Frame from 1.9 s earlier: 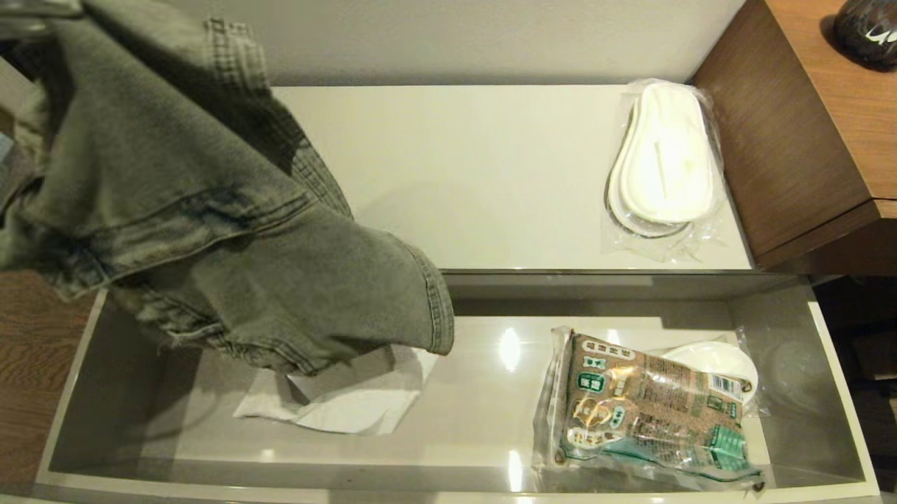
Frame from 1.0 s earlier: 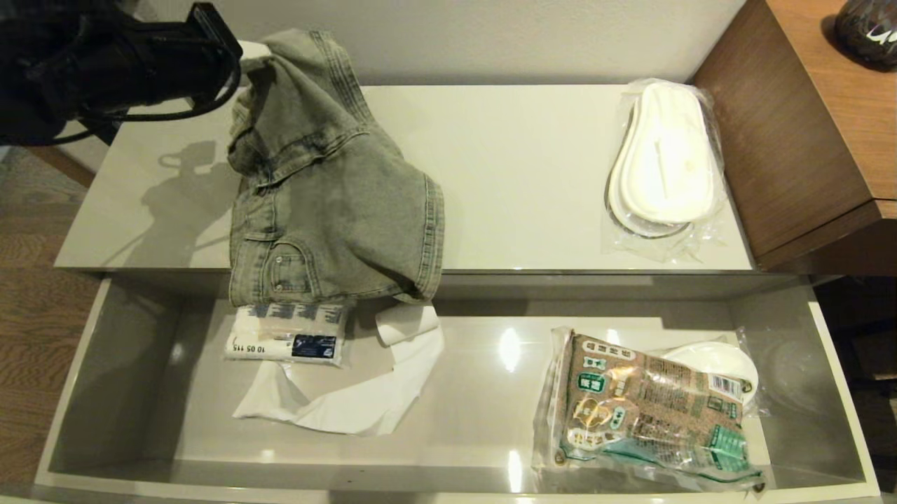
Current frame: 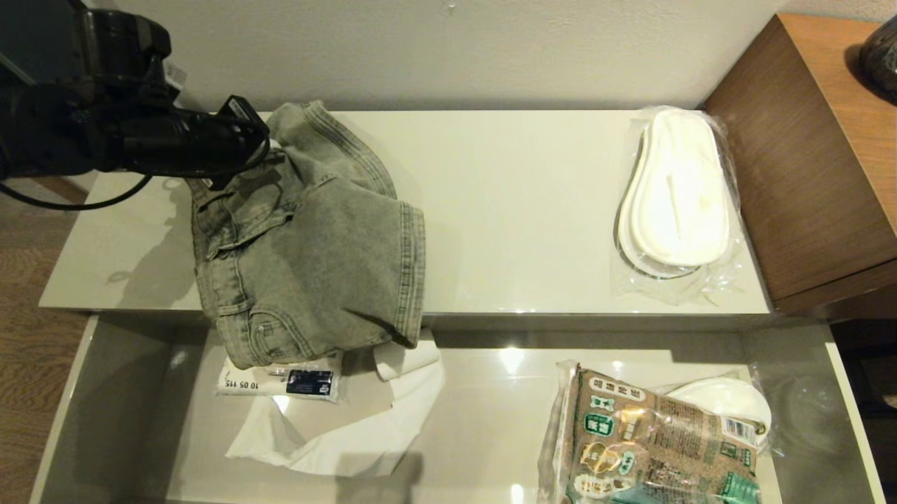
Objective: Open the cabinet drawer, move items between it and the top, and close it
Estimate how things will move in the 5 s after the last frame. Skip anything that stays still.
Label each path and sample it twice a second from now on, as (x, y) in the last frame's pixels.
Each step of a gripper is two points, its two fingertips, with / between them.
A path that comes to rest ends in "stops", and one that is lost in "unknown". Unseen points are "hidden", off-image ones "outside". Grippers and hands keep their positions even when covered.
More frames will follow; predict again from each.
grey-green denim shorts: (308, 241) (308, 224) (290, 173) (278, 139) (301, 162) (306, 176) stops
robot's left gripper: (279, 152)/(280, 150) (268, 103)/(270, 101) (235, 34)/(236, 31) outside (266, 134)/(268, 131) (293, 193)/(296, 188) (273, 215)/(300, 177) (182, 268)/(240, 215) outside outside outside

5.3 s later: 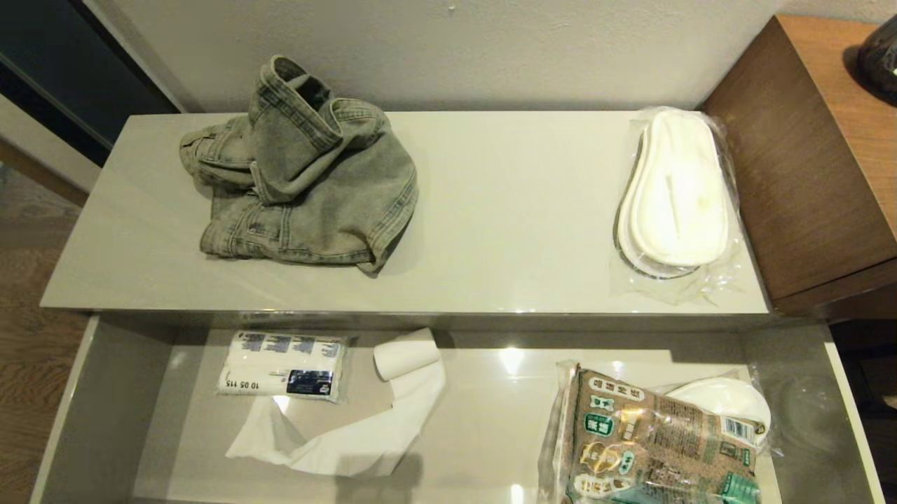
glossy beige cabinet drawer: (458, 431) (458, 431) (458, 431) (458, 431) (458, 431) (458, 431) (458, 431) (458, 431) (459, 429) (461, 408) (460, 349)
robot's left gripper: outside outside outside outside outside outside outside outside outside outside (261, 390)/(263, 388)

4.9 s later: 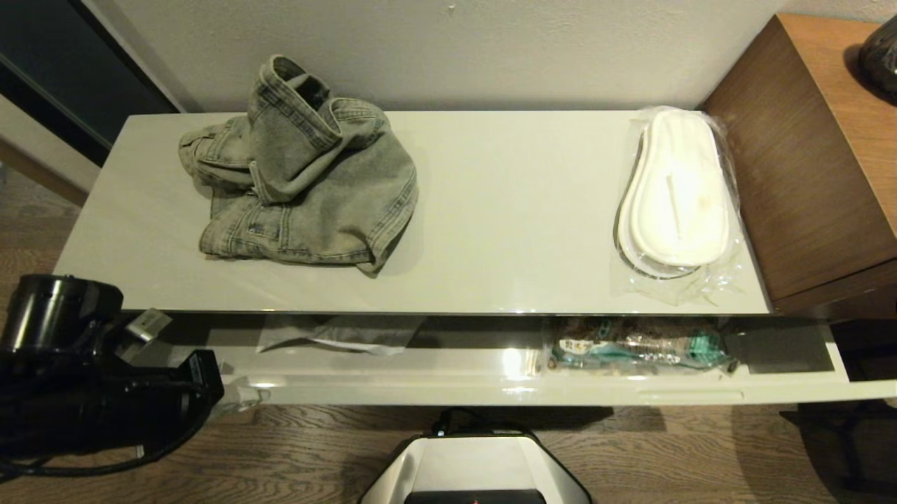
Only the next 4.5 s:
glossy beige cabinet drawer: (460, 356) (460, 332) (460, 329) stops
robot's left gripper: (260, 420)/(262, 418) (253, 365)/(255, 362) outside outside outside outside outside outside outside outside

